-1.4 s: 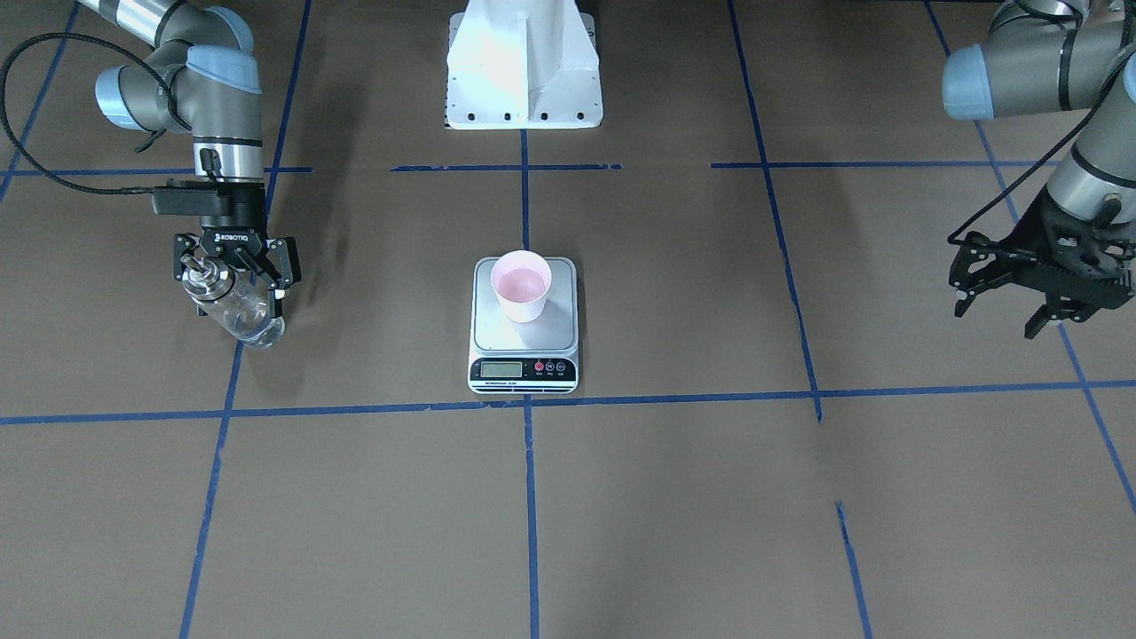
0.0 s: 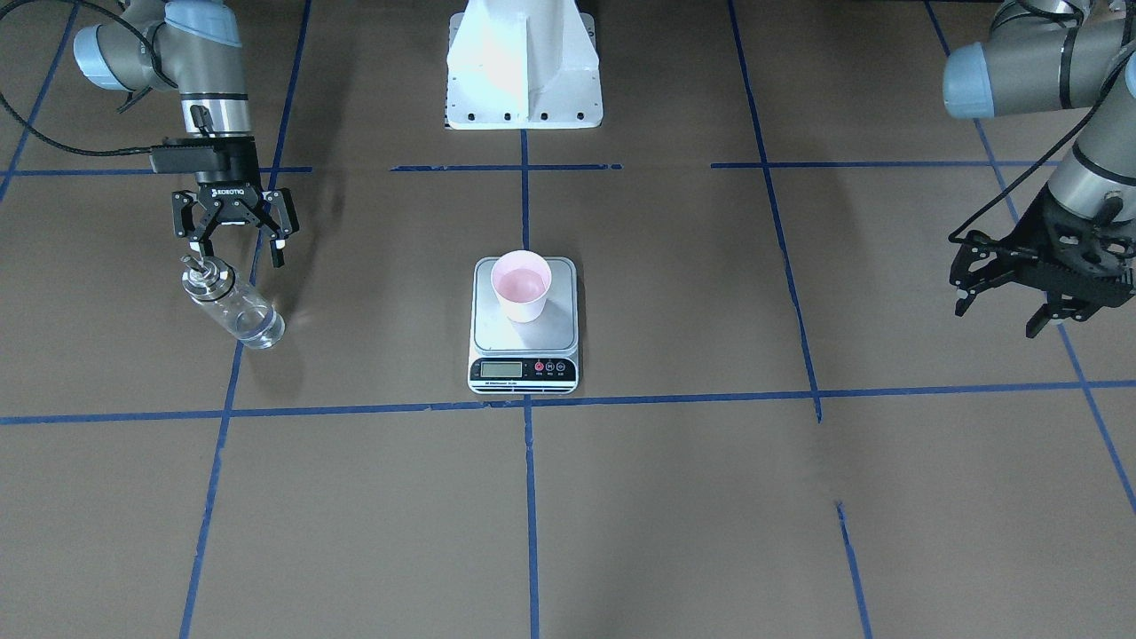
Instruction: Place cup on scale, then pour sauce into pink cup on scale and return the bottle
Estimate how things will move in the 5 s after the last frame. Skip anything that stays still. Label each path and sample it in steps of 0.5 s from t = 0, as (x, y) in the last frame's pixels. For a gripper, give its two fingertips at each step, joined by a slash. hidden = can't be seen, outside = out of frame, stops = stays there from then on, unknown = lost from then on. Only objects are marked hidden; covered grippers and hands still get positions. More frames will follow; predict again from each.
robot's left gripper: (1027, 332)/(961, 312) (1028, 334)/(962, 314) (1031, 339)/(967, 319) (1062, 349)/(1001, 327) outside/(1079, 311) outside outside outside outside outside outside
robot's right gripper: (277, 269)/(213, 271) (272, 240)/(209, 244) (238, 240)/(173, 247) (147, 249)/(78, 262) (3, 280)/outside outside outside outside outside outside outside

